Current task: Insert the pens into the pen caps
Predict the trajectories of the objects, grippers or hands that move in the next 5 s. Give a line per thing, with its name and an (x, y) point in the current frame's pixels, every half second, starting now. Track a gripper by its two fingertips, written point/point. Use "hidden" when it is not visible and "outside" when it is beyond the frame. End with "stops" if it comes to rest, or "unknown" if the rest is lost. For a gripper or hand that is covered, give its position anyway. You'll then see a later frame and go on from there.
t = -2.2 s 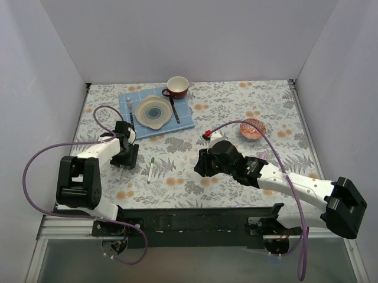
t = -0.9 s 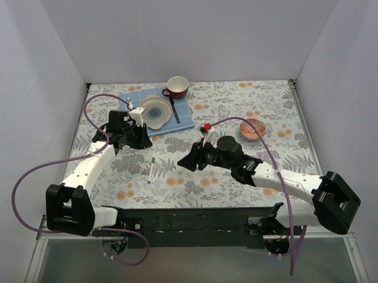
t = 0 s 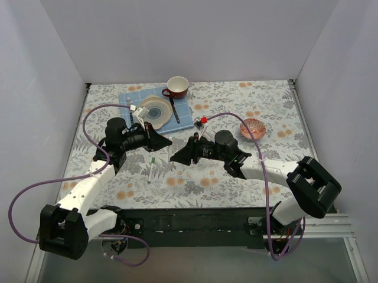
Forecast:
white pen with blue tip: (170, 149) (173, 149) (176, 144) (178, 138) (178, 137) (178, 140) (178, 142) (178, 145) (175, 144) (169, 141) (170, 141)
robot's left gripper: (171, 142)/(172, 142) (174, 143)/(175, 144) (172, 143)/(177, 146) (177, 149)/(179, 154) (181, 150)/(182, 151) (181, 154)/(182, 156) (180, 151)/(182, 155) (182, 149)/(183, 150) (181, 145)/(182, 146) (173, 144)/(175, 146) (173, 144)/(175, 145)
robot's right gripper: (170, 157)/(174, 154) (169, 156)/(172, 153) (172, 149)/(172, 149) (175, 141)/(175, 141) (173, 142)/(174, 140) (175, 132)/(177, 130) (174, 134)/(174, 134) (174, 136)/(175, 136) (176, 144)/(179, 140) (229, 143)/(239, 141) (247, 160)/(250, 156)

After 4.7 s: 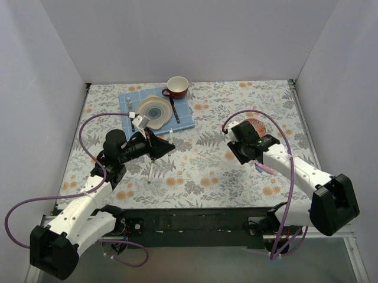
white pen with blue tip: (171, 142) (170, 141) (168, 140) (168, 141) (167, 141) (161, 140) (167, 143) (173, 154) (182, 164) (190, 167) (191, 167)
robot's left gripper: (173, 145)/(175, 146) (172, 143)/(174, 144) (171, 143)/(173, 144) (171, 143)/(173, 144) (171, 144)/(173, 145) (163, 141)/(165, 142) (167, 144)/(169, 144) (178, 163)/(179, 163) (185, 172)/(186, 172) (194, 172)/(195, 172) (196, 170)/(197, 171)
robot's right gripper: (241, 158)/(247, 154) (255, 168)/(258, 165) (256, 171)/(259, 168) (256, 171)/(259, 168) (251, 170)/(252, 169) (221, 167)/(222, 166) (218, 168)/(219, 168) (215, 166)/(217, 165) (213, 158)/(214, 157) (203, 139)/(204, 138) (197, 140)/(198, 140)

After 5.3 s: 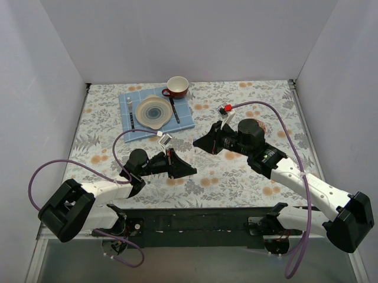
white pen with blue tip: (192, 166) (192, 166) (193, 165) (193, 159) (193, 151) (192, 151) (191, 154) (191, 155) (192, 156) (193, 157) (195, 159)
robot's left gripper: (197, 171)/(197, 171) (197, 170)/(197, 171) (197, 169)/(197, 170) (197, 169)/(197, 170) (197, 152)/(198, 154) (196, 155)/(196, 158) (196, 158)/(196, 161) (196, 159)/(196, 161) (196, 159)/(196, 162) (197, 160)/(197, 162) (199, 162)/(199, 164)
robot's right gripper: (194, 141)/(195, 141) (194, 144)/(195, 144) (195, 148)/(195, 147) (194, 150)/(194, 150) (193, 148)/(199, 143) (193, 138)/(199, 128) (186, 139)/(190, 129) (185, 139)/(188, 130) (183, 139)/(185, 133) (184, 138)/(184, 137) (189, 140)/(189, 139)

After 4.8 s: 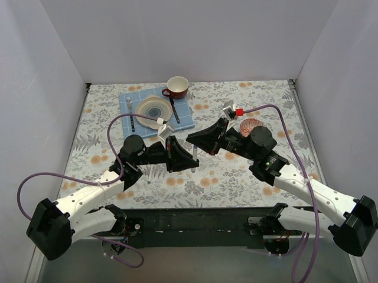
white pen with blue tip: (194, 157) (195, 161) (195, 164) (194, 162) (190, 157) (186, 151) (177, 150) (168, 169) (166, 172) stops
small blue pen cap: (196, 144) (198, 148) (198, 152) (198, 152) (196, 149) (191, 139) (180, 137) (169, 159) (168, 161) stops
robot's left gripper: (199, 160)/(199, 162) (199, 165)/(199, 167) (199, 167)/(199, 169) (198, 166)/(197, 168) (192, 160)/(192, 162) (190, 156)/(191, 158) (180, 152)/(182, 152) (167, 175)/(170, 174) (157, 173)/(165, 171) (148, 132)/(170, 131) (143, 135)/(164, 135)
robot's right gripper: (187, 138)/(187, 137) (189, 143)/(189, 143) (190, 147)/(190, 147) (190, 146)/(190, 145) (190, 143)/(190, 143) (191, 139)/(193, 139) (198, 146)/(212, 138) (199, 158)/(214, 151) (209, 153)/(228, 148) (242, 156)/(260, 153) (249, 163)/(263, 152)

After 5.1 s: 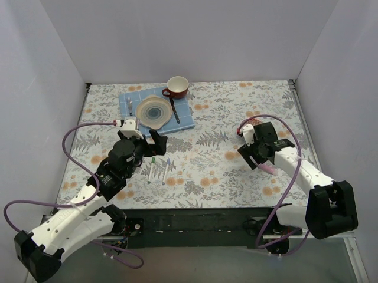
pink highlighter pen: (266, 169) (266, 169) (265, 169) (252, 168) (230, 161) (220, 154) (210, 147) (204, 144) (192, 139) (181, 136) (180, 138)
robot's left gripper: (145, 136)/(166, 136) (145, 137)/(167, 139) (144, 138)/(166, 139) (142, 137)/(165, 138) (165, 145)/(182, 147) (198, 163)/(209, 164) (203, 153)/(213, 154) (209, 154)/(212, 154) (192, 146)/(195, 147) (182, 143)/(185, 145) (182, 143)/(185, 145)
robot's right gripper: (251, 163)/(264, 153) (260, 170)/(268, 161) (260, 171)/(265, 165) (247, 168)/(249, 165) (224, 161)/(227, 159) (207, 147)/(211, 146) (205, 145)/(209, 145) (204, 144)/(208, 144) (222, 136)/(232, 138) (256, 151)/(266, 157) (261, 154)/(271, 158)

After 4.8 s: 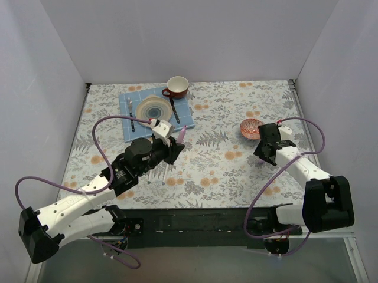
pink highlighter pen: (180, 137) (180, 139) (180, 139) (172, 134) (170, 133) (169, 133) (169, 133) (169, 133) (168, 132) (170, 133) (189, 144)
pink-purple highlighter cap: (262, 159) (262, 159) hidden hidden (225, 163) (225, 163) (225, 163) (226, 164) (225, 164) (226, 162) (215, 138)
robot's left gripper: (181, 143)/(184, 145) (181, 144)/(184, 146) (180, 144)/(183, 146) (174, 139)/(177, 141) (172, 138)/(175, 139) (172, 138)/(175, 139) (172, 138)/(175, 139) (172, 138)/(175, 140) (171, 138)/(175, 139) (172, 138)/(175, 140) (192, 152)/(194, 153)
robot's right gripper: (261, 154)/(271, 160) (258, 156)/(265, 157) (230, 155)/(232, 153) (225, 168)/(225, 163) (217, 144)/(221, 140) (219, 147)/(226, 155) (227, 151)/(230, 160) (227, 158)/(230, 168) (225, 163)/(227, 167) (226, 160)/(230, 163) (214, 132)/(217, 134)

